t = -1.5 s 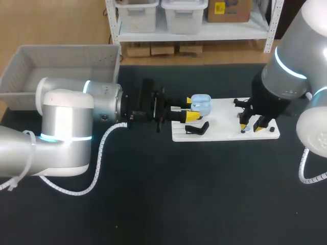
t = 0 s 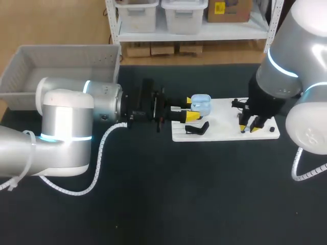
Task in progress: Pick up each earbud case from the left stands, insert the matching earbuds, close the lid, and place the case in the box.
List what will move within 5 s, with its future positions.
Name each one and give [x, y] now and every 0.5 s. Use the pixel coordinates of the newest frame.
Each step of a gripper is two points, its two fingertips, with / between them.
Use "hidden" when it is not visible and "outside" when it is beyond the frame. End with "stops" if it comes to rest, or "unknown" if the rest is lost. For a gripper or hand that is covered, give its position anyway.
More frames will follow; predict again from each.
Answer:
light blue earbud: [247, 129] [248, 124] [247, 114] [238, 100] [227, 95] [218, 96] [208, 99] [200, 100] stops
robot's right gripper: [244, 129]/[251, 130] [244, 128]/[250, 129] [244, 117]/[250, 118] [233, 99]/[239, 98] [222, 96]/[229, 95] [216, 94]/[222, 92] [202, 100]/[207, 97] [197, 101]/[202, 98] stops

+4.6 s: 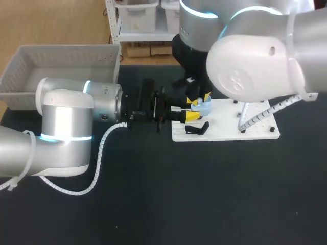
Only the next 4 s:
light blue earbud case: [201, 105] [201, 105] [201, 105] [201, 105] [201, 105] [201, 106] [201, 107] [196, 103] [189, 97]
robot's left gripper: [199, 106]/[199, 113] [199, 106]/[199, 113] [199, 106]/[199, 113] [199, 106]/[199, 113] [199, 106]/[199, 113] [199, 106]/[199, 113] [199, 106]/[199, 113] [199, 106]/[199, 113] [178, 92]/[179, 98]
robot's right gripper: [196, 103]/[202, 100] [196, 102]/[201, 100] [195, 103]/[201, 100] [194, 105]/[200, 102] [190, 96]/[220, 85] [203, 83]/[236, 81] [201, 96]/[233, 93] [201, 90]/[234, 86] [210, 82]/[247, 73]

